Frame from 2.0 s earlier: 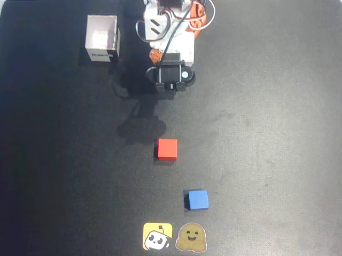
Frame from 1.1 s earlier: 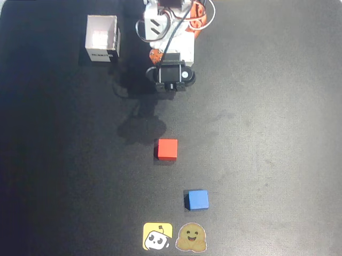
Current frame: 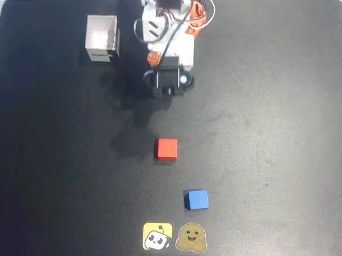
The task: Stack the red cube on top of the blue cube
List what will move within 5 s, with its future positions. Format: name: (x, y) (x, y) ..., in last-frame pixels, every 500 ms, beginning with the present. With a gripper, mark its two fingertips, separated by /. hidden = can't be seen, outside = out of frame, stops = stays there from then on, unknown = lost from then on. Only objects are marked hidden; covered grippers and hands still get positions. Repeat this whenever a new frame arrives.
gripper: (170, 93)/(170, 92) (168, 120)/(168, 120) (165, 147)/(165, 147) (165, 158)/(165, 158) (167, 164)/(169, 146) (173, 171)/(177, 151) (174, 165)/(177, 145) (178, 154)/(181, 135) (179, 153)/(181, 134) (178, 153)/(180, 141) (177, 147)/(178, 137)

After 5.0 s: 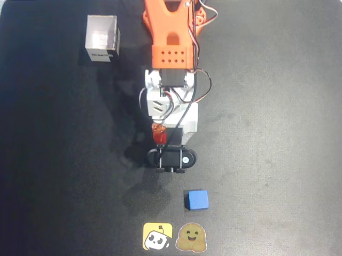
red cube: (169, 147) (178, 154) (188, 162) (196, 171) (199, 182) (195, 191) (195, 196) (196, 196) (198, 196) stops
gripper: (177, 147)/(178, 137) (176, 148)/(177, 138) (189, 163)/(190, 152) (205, 175)/(205, 164) (207, 187)/(208, 176) (204, 195)/(205, 184) (203, 200)/(204, 189) (202, 200)/(204, 189) (205, 200)/(206, 189) (207, 202)/(209, 182) (206, 193)/(206, 181)

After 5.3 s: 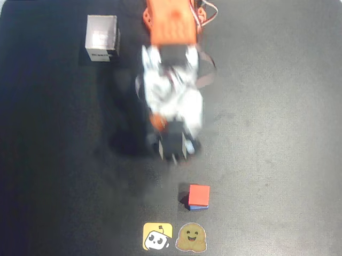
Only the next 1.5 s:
gripper: (177, 151)/(178, 151) (164, 107)/(164, 107) (167, 90)/(167, 90) (168, 88)/(168, 88)

